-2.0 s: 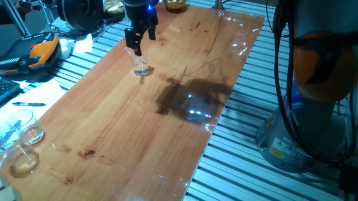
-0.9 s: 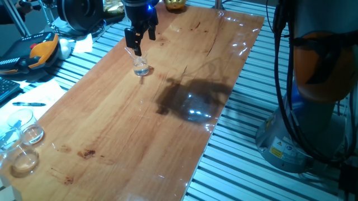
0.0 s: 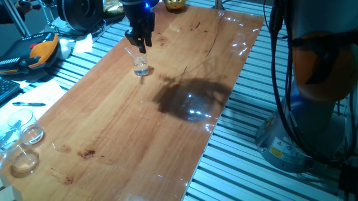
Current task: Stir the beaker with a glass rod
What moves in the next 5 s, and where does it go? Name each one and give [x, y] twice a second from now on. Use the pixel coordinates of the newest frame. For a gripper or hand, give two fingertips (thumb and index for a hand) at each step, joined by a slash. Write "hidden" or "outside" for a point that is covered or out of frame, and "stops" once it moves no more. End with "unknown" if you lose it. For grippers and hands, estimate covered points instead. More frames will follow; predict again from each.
gripper: [143, 52]/[148, 45] [142, 48]/[143, 47] [141, 45]/[141, 45] [138, 44]/[138, 44] [138, 44]/[138, 44] [138, 44]/[138, 44] [138, 43]/[138, 43] [137, 42]/[137, 42] [134, 40]/[134, 40] [131, 42]/[131, 42] [128, 44]/[128, 43]

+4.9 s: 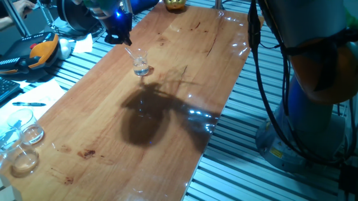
gripper: [128, 43]/[128, 43] [126, 47]/[130, 41] [124, 49]/[131, 40] [124, 52]/[131, 42] [125, 54]/[132, 44] [125, 55]/[133, 45] [125, 56]/[133, 45] [127, 54]/[131, 48] [127, 54]/[131, 48] [127, 54]/[132, 48] [129, 51]/[130, 49]

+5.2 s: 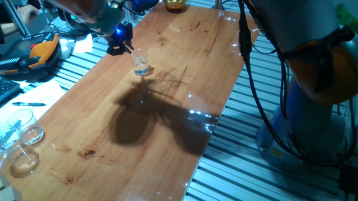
clear glass rod: [136, 59] [136, 57] [135, 56] [136, 52] [138, 48] [139, 46] stops
human hand: [34, 14]/[39, 11] [33, 13]/[39, 9] [33, 12]/[38, 8] [32, 8]/[37, 3] [31, 5]/[36, 1] stops
gripper: [129, 51]/[130, 48] [129, 49]/[131, 47] [128, 47]/[130, 45] [130, 41]/[132, 39] [133, 35]/[135, 33] [136, 33]/[138, 32] [138, 30]/[140, 29] stops

